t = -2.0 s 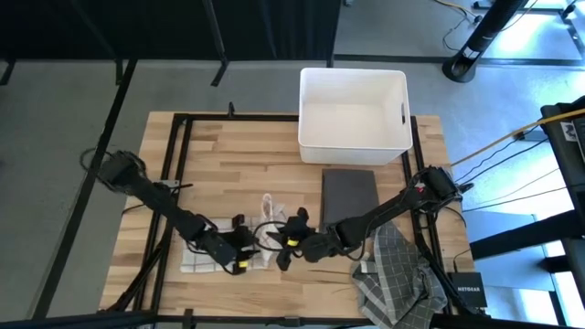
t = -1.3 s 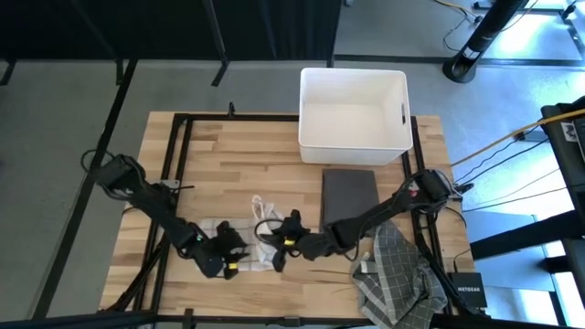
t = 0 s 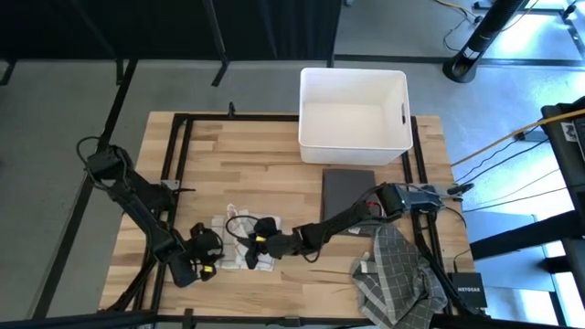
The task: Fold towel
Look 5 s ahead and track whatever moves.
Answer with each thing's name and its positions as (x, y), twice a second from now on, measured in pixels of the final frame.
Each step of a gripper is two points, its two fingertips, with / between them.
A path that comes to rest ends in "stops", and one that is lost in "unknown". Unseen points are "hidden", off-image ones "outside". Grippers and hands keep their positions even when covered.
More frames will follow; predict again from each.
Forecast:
white checked towel: (238, 242) (238, 242) (239, 242) (240, 242) (242, 242) (241, 244) (243, 247) (245, 250) (241, 231) (236, 210) (229, 184)
robot's left gripper: (221, 248)/(224, 256) (217, 249)/(220, 257) (208, 244)/(209, 253) (224, 238)/(226, 247) (216, 248)/(218, 256) (229, 254)/(230, 263) (225, 246)/(228, 254) (229, 258)/(230, 267) (250, 249)/(249, 258) (250, 218)/(253, 226) (234, 174)/(238, 180)
robot's right gripper: (238, 238)/(238, 237) (235, 242)/(239, 236) (229, 244)/(233, 236) (234, 257)/(236, 246) (260, 262)/(260, 251) (247, 265)/(248, 253) (266, 248)/(269, 238) (252, 214)/(256, 204) (282, 256)/(284, 244) (295, 270)/(299, 259) (294, 270)/(298, 259)

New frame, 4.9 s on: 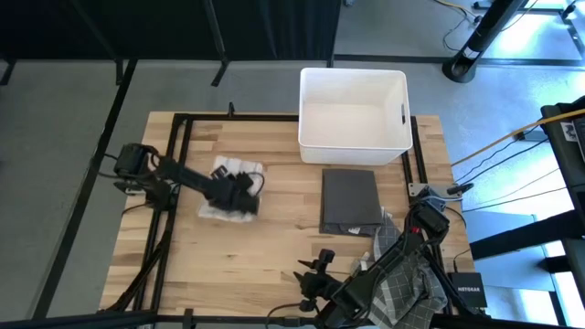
white checked towel: (231, 189) (218, 162) (214, 156) stops
robot's left gripper: (235, 180)/(240, 186) (223, 153)/(228, 159) (229, 147)/(234, 154) (242, 194)/(244, 203) (236, 209)/(237, 218) (232, 207)/(233, 216) stops
robot's right gripper: (294, 271)/(298, 260) (293, 270)/(298, 260) (293, 271)/(298, 260) (287, 264)/(291, 253) (314, 222)/(318, 211) (333, 226)/(335, 215) (330, 224)/(332, 214) (329, 222)/(331, 212) (327, 221)/(329, 212) (328, 217)/(329, 216) (327, 218)/(327, 218)

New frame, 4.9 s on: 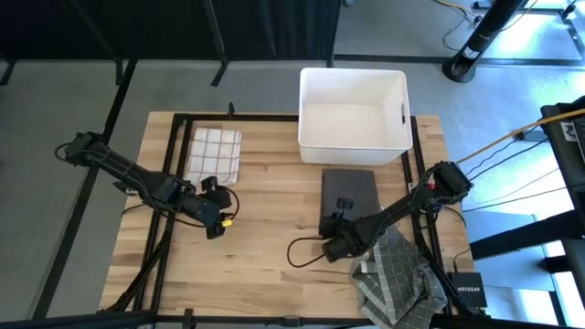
dark gray towel: (351, 202) (326, 214) (300, 228) (296, 231) (296, 231) (295, 229) (287, 234) (282, 239) (283, 241) stops
robot's left gripper: (232, 205)/(233, 214) (232, 205)/(233, 214) (232, 205)/(234, 214) (233, 205)/(234, 214) (233, 205)/(235, 214) (236, 206)/(237, 215) (241, 208)/(242, 217) (252, 217)/(251, 227) (265, 231)/(263, 240) (274, 232)/(272, 241) (276, 234)/(274, 243)
robot's right gripper: (328, 217)/(328, 217) (304, 228)/(304, 228) (274, 243)/(274, 243) (294, 243)/(295, 234) (282, 257)/(283, 248) (278, 250)/(279, 244) (274, 225)/(275, 225) (286, 201)/(286, 200) (304, 213)/(305, 212) (316, 239)/(321, 231) (278, 279)/(278, 268)

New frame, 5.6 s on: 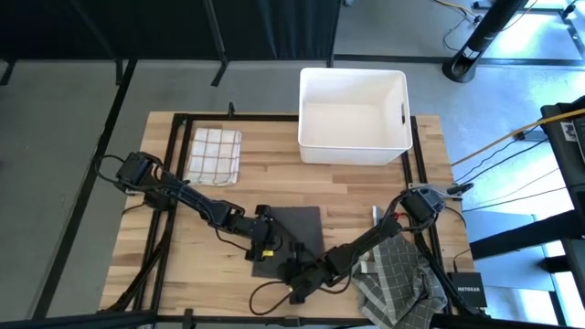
robot's left gripper: (276, 234)/(274, 243) (268, 233)/(266, 242) (280, 234)/(279, 244) (277, 246)/(274, 256) (283, 244)/(282, 253) (283, 226)/(283, 227) (285, 207)/(285, 207) (287, 192)/(287, 193) (287, 192)/(287, 192) (287, 192)/(287, 192) (282, 185)/(282, 186)
robot's right gripper: (278, 272)/(278, 269) (282, 248)/(283, 248) (280, 247)/(280, 247) (281, 246)/(281, 246) (276, 251)/(276, 251) (294, 266)/(295, 259) (286, 286)/(284, 277) (289, 281)/(286, 275) (294, 280)/(291, 275) (296, 273)/(292, 268) (292, 271)/(291, 271)

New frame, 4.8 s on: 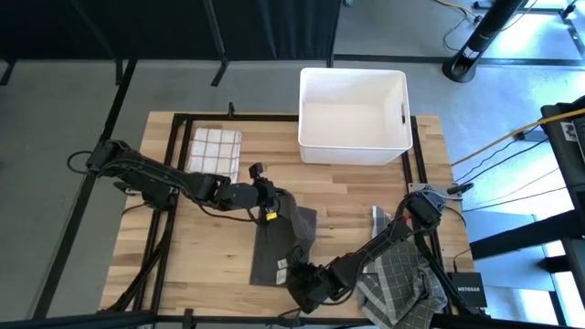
dark gray towel: (283, 241) (275, 213) (278, 184) (292, 192) (298, 223) (295, 229) stops
robot's left gripper: (287, 192)/(287, 193) (255, 151)/(255, 151) (198, 106)/(198, 106) (209, 130)/(209, 131) (250, 176)/(250, 177) (269, 202)/(269, 202) (269, 210)/(269, 211) (252, 202)/(252, 209) (231, 206)/(231, 213) (227, 204)/(226, 211) (223, 214)/(223, 216)
robot's right gripper: (290, 271)/(289, 270) (302, 265)/(302, 265) (340, 187)/(341, 186) (336, 216)/(336, 214) (336, 241)/(340, 228) (279, 227)/(282, 212) (274, 212)/(274, 211) (305, 256)/(305, 256) (314, 264)/(314, 264) stops

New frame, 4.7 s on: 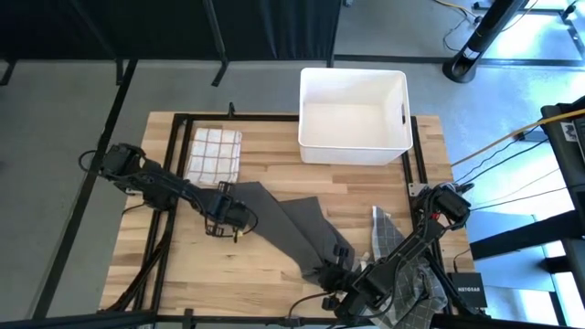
dark gray towel: (292, 229) (292, 230) (292, 241) (290, 243) (288, 244) (284, 243) (283, 243) (283, 243) (285, 247) (291, 238) (298, 215)
robot's left gripper: (226, 205)/(225, 211) (222, 217)/(222, 218) (230, 258)/(230, 258) (235, 263)/(235, 265) (228, 263)/(227, 271) (210, 243)/(210, 251) (207, 238)/(207, 245) (209, 236)/(209, 237) (209, 252)/(209, 252) (215, 222)/(215, 222) (186, 139)/(186, 139)
robot's right gripper: (314, 268)/(314, 268) (314, 269)/(314, 269) (313, 271)/(313, 271) (312, 272)/(313, 272) (312, 273)/(312, 273) (312, 273)/(312, 272) (312, 273)/(312, 273) (312, 277)/(312, 277) (308, 275)/(308, 275) (339, 224)/(339, 224) (366, 141)/(366, 140)

